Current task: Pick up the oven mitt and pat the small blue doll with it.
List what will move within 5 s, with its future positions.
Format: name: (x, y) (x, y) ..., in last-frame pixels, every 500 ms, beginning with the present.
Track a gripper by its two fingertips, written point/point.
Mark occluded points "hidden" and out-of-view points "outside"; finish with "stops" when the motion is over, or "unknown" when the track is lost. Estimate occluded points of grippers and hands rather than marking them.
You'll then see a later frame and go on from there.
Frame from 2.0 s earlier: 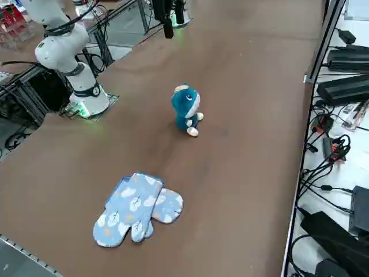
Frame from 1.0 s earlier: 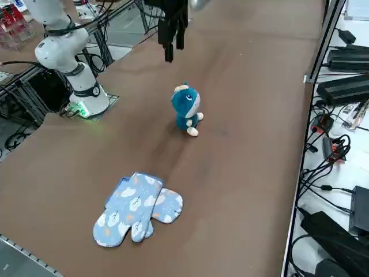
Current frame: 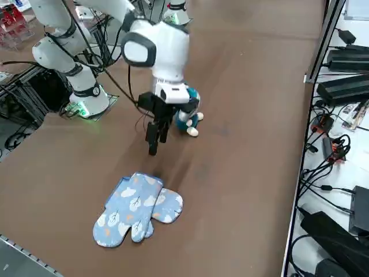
blue patterned oven mitt: (128, 210) (128, 210) (128, 210) (128, 210) (128, 210) (128, 210) (128, 210) (130, 206) (139, 186) (148, 167) (158, 146)
gripper: (152, 154)/(163, 142) (142, 176)/(154, 167) (142, 185)/(154, 179) (142, 186)/(153, 181) (136, 187)/(147, 182) (136, 187)/(145, 183) (137, 188)/(143, 186) (140, 188)/(142, 187) (146, 184)/(146, 183) (144, 162)/(145, 162) (151, 117)/(151, 116)

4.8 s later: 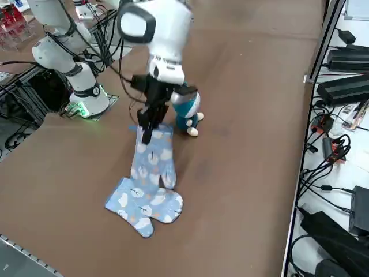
blue patterned oven mitt: (153, 158) (164, 134) (175, 111) (188, 106) (192, 107) (185, 107) (184, 109) (187, 110) (190, 109) (194, 108) (183, 123)
gripper: (146, 141)/(147, 141) (154, 105)/(155, 104) (169, 95)/(169, 94) (186, 88)/(187, 88) (184, 92)/(184, 91) (178, 92)/(179, 92) (189, 87)/(190, 87) (184, 91)/(184, 90) (178, 89)/(179, 89) (188, 91)/(189, 90) (186, 98)/(186, 98)

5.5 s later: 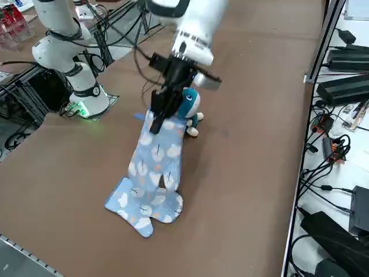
blue patterned oven mitt: (157, 153) (141, 175) (126, 198) (116, 214) (125, 211) (128, 209) (132, 207) stops
gripper: (153, 135)/(154, 135) (125, 191)/(126, 190) (112, 201)/(113, 201) (116, 198)/(116, 197) (131, 189)/(131, 189) (141, 182)/(141, 182) (142, 183)/(143, 181) (158, 169)/(163, 160) (172, 146)/(178, 137) (180, 110)/(190, 101) (180, 76)/(192, 63)

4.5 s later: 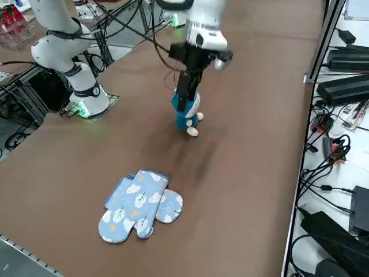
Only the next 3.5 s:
gripper: (180, 110)/(190, 101) (180, 76)/(192, 63) (182, 51)/(195, 39) (177, 30)/(190, 17) (175, 30)/(187, 18) (174, 32)/(186, 19) (172, 33)/(184, 20) (167, 34)/(179, 21)

